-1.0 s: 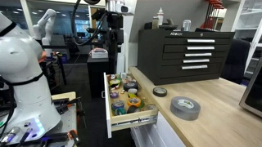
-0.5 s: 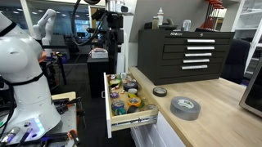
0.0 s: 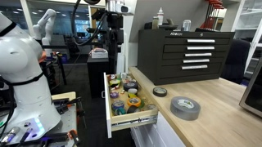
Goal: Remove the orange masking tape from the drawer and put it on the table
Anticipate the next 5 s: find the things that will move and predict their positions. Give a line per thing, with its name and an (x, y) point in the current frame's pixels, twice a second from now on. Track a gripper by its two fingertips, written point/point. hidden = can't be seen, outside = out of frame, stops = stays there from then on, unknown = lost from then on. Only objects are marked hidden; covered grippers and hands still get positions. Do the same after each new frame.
gripper: (119, 52)/(114, 50) (121, 54)/(115, 52) (128, 65)/(121, 62) (127, 75)/(120, 72) (126, 77)/(119, 73) (124, 83)/(116, 80) (125, 90)/(117, 87) (131, 95)/(123, 91) (134, 100)/(126, 96) (134, 102)/(128, 99) (132, 101)/(130, 100)

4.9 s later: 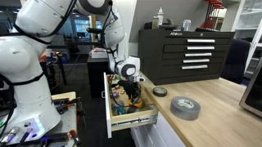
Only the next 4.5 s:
orange masking tape roll: (136, 102) (134, 103) (127, 97) (125, 88) (133, 79) (146, 78) (158, 83) (163, 88) (165, 89) (165, 89)
gripper: (133, 101)/(130, 100) (130, 101)/(129, 100) (124, 96)/(122, 95) (122, 87)/(120, 86) (129, 79)/(128, 78) (142, 78)/(141, 77) (153, 82)/(151, 82) (160, 85)/(157, 84) (161, 83)/(153, 81) (148, 78)/(139, 75)

